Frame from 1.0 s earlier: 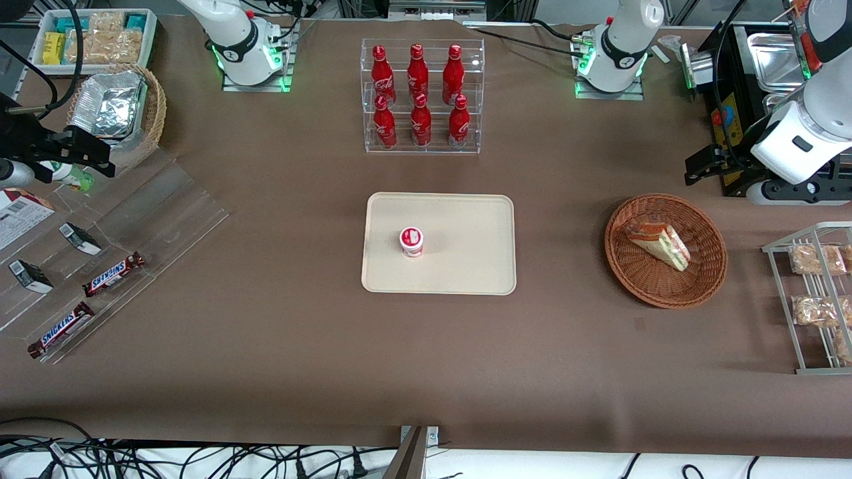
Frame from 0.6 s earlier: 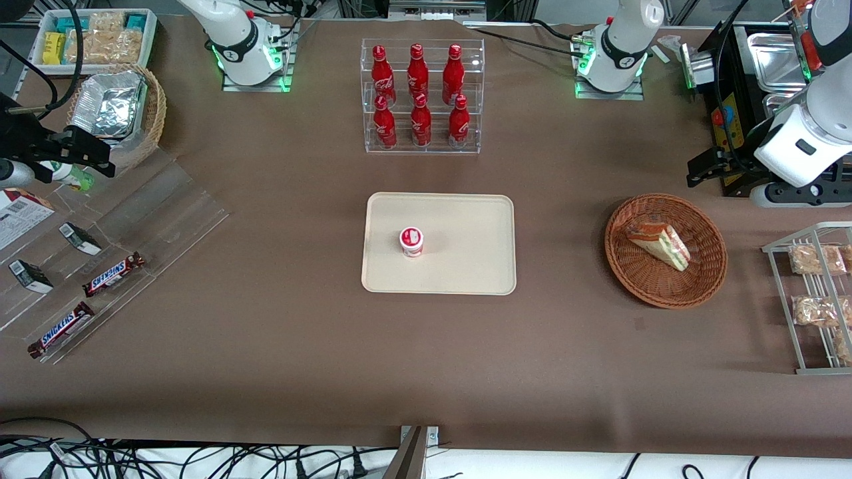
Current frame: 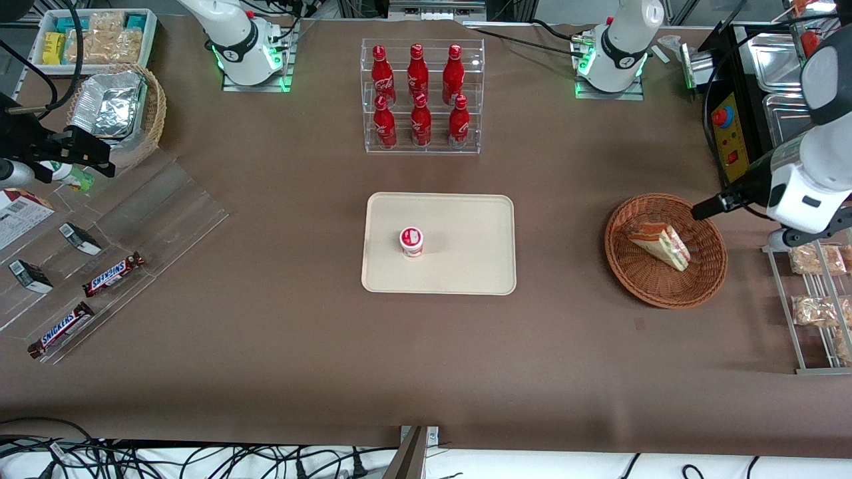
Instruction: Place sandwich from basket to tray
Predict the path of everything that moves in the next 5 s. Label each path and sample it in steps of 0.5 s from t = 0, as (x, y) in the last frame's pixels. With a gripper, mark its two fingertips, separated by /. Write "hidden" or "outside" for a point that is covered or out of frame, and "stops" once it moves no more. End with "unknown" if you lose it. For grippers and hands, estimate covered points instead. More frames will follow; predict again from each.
wrapped triangular sandwich: (662, 245) (662, 245) (662, 245) (662, 245) (662, 245) (663, 245) (670, 246) (689, 240) (664, 239) (593, 230) (539, 230)
gripper: (695, 216)/(737, 199) (683, 242)/(712, 217) (674, 249)/(698, 221) (661, 259)/(683, 231) (648, 258)/(669, 232) (650, 250)/(662, 237) (662, 245)/(670, 237) (682, 238)/(692, 231) (667, 234)/(676, 229) (585, 219)/(597, 217) (512, 212)/(528, 213)

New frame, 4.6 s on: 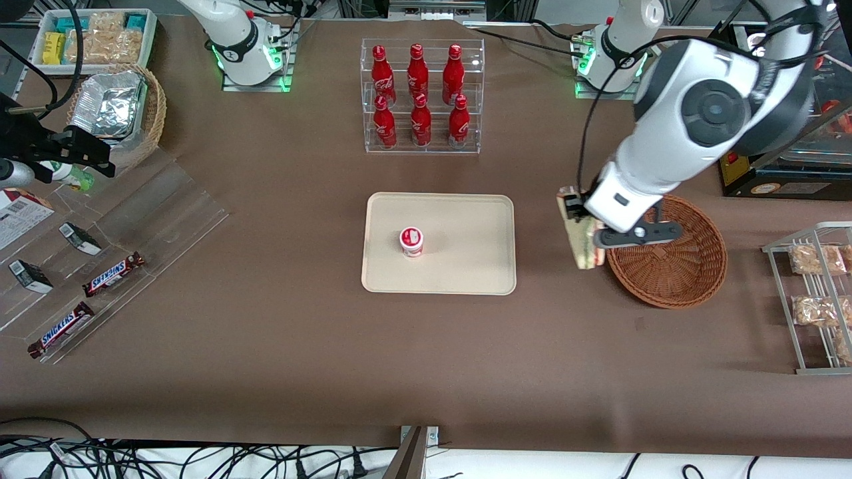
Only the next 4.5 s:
wrapped triangular sandwich: (582, 229) (532, 230) (492, 234) (479, 243) stops
gripper: (573, 218)/(586, 217) (506, 211)/(521, 212) (481, 222)/(495, 222) (468, 235)/(481, 236) (467, 235)/(480, 236) (462, 234)/(484, 235) (461, 240)/(498, 239) (511, 251)/(553, 242) (567, 256)/(611, 240) (616, 243)/(664, 231)

